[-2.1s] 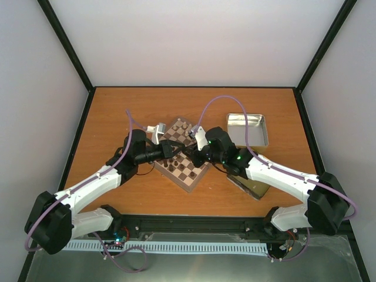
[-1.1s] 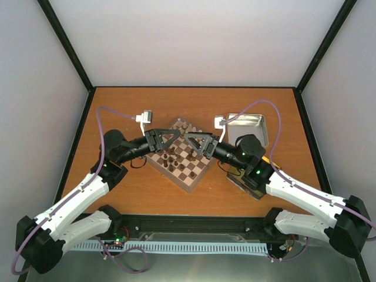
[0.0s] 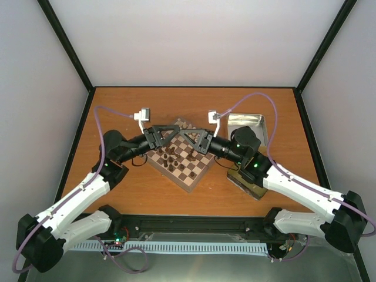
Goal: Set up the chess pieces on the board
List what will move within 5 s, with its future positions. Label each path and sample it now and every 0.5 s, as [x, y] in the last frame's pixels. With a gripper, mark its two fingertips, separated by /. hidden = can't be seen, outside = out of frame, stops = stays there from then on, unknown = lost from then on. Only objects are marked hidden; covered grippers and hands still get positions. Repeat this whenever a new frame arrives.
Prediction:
dark brown chess rook: [180, 130] [177, 134] hidden hidden hidden [187, 179] stops
robot's left gripper: [178, 128]/[178, 126] [130, 135]/[146, 129] [111, 133]/[133, 127] [110, 133]/[132, 127] [111, 133]/[133, 127] stops
robot's right gripper: [181, 131]/[182, 131] [181, 156]/[183, 155] [183, 176]/[185, 175] [187, 179]/[189, 177] [186, 181]/[189, 178] [182, 172]/[188, 168] [181, 174]/[185, 171] [184, 177]/[186, 176] [183, 178]/[187, 176] [183, 163]/[188, 160] [190, 161]/[196, 157]

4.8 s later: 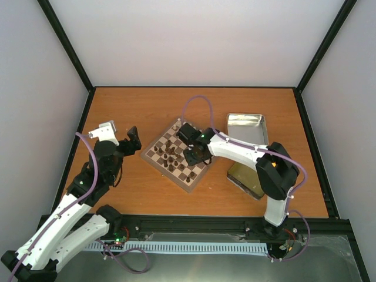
robot's left gripper: [113, 133]/[135, 127] [113, 133]/[136, 128] [114, 133]/[136, 128] [118, 133]/[140, 129] [145, 144]/[162, 142] [169, 150]/[179, 140] [178, 150]/[182, 137] [181, 151]/[184, 143] [181, 149]/[184, 144] stops
robot's right gripper: [191, 160]/[197, 158] [188, 162]/[195, 157] [190, 161]/[192, 159] [188, 161]/[190, 159] [183, 154]/[185, 152] [181, 152]/[184, 151] [180, 151]/[183, 149] [178, 153]/[180, 151] [179, 156]/[182, 155] [181, 158]/[184, 157] [183, 159]/[185, 157]

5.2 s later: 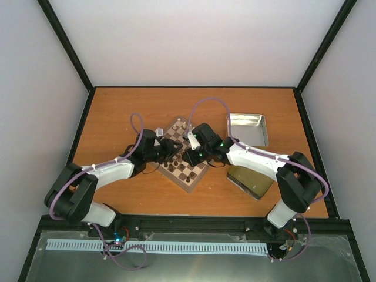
dark brown chess bishop: [183, 155] [179, 143] [173, 130] [172, 129] [171, 130] [170, 131] [170, 131] [163, 127] [151, 134] hidden [160, 159]
dark brown chess knight: [183, 156] [180, 145] [176, 132] [173, 131] [173, 132] [173, 134] [173, 135] [176, 139] [188, 147] stops
robot's left gripper: [178, 149]/[182, 145] [163, 138]/[171, 130] [170, 136]/[168, 126] [171, 134]/[165, 125] [170, 133]/[164, 125] [169, 129]/[165, 123] [168, 126]/[166, 124] [163, 120]/[163, 119] [149, 136]/[151, 136] [153, 154]/[155, 153] [156, 153]/[159, 153]
robot's right gripper: [183, 158]/[186, 157] [180, 147]/[182, 146] [175, 135]/[177, 133] [172, 133]/[174, 132] [172, 136]/[174, 135] [171, 138]/[173, 136] [171, 139]/[173, 137] [175, 143]/[176, 141] [188, 151]/[191, 150] stops

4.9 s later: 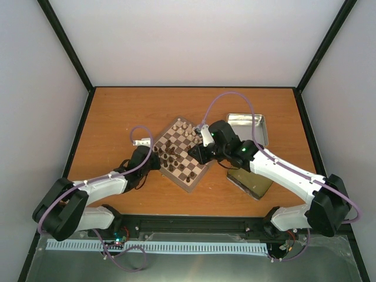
dark brown chess knight: [189, 149] [189, 149] [189, 149] [189, 149] [189, 149] [189, 149] [178, 150] [175, 147] [174, 145] [173, 137] [172, 122]
robot's left gripper: [155, 154]/[157, 154] [156, 154]/[161, 154] [151, 149]/[160, 149] [156, 152]/[163, 151] [158, 158]/[162, 158] [157, 159]/[163, 158] [156, 139]/[169, 138] [170, 142]/[175, 142] [171, 142]/[175, 142] [172, 141]/[174, 141] [169, 116]/[170, 116]
robot's right gripper: [189, 152]/[192, 151] [189, 153]/[192, 152] [189, 153]/[192, 152] [189, 153]/[192, 152] [189, 153]/[192, 152] [189, 153]/[191, 152] [178, 153]/[180, 151] [173, 149]/[175, 147] [172, 148]/[174, 146] [171, 147]/[176, 142] [173, 124]/[176, 124]

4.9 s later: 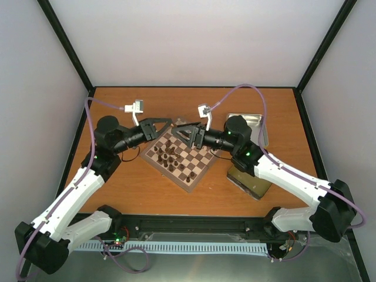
dark brown chess knight: [173, 125] [170, 115] [168, 111] [174, 122] hidden hidden hidden hidden [182, 176] stops
robot's left gripper: [170, 121]/[171, 121] [168, 110]/[168, 110] [166, 108]/[166, 108] [153, 111]/[161, 111] [122, 119]/[140, 116] [108, 121]/[130, 116] [107, 122]/[129, 117] stops
robot's right gripper: [172, 130]/[177, 127] [173, 115]/[172, 117] [170, 111]/[170, 111] [175, 118]/[176, 118] [188, 166]/[190, 165] [180, 170]/[181, 170] [179, 173]/[180, 172] [180, 176]/[183, 174] [177, 163]/[185, 159] [174, 151]/[181, 148] [173, 156]/[178, 153]

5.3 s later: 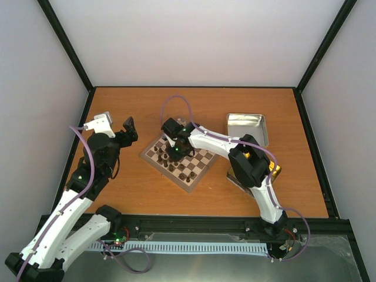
dark brown chess piece: hidden hidden hidden [175, 149] [174, 146] [174, 142] [170, 128] [169, 125] [168, 133] [167, 151] [165, 157]
robot's left gripper: [109, 124]/[132, 118] [111, 124]/[134, 119] [132, 130]/[151, 127] [163, 144]/[173, 140] [172, 145]/[175, 144] [172, 139]/[173, 139] [169, 127]/[169, 127] [167, 122]/[167, 122] [142, 128]/[152, 121] [111, 130]/[130, 123] [91, 135]/[110, 124]
robot's right gripper: [174, 158]/[178, 156] [181, 161]/[182, 159] [182, 152]/[184, 151] [176, 152]/[177, 151] [173, 149]/[175, 148] [175, 147]/[184, 142] [172, 129]/[175, 130] [171, 127]/[171, 127] [172, 135]/[174, 135] [178, 165]/[180, 164] [176, 170]/[177, 169]

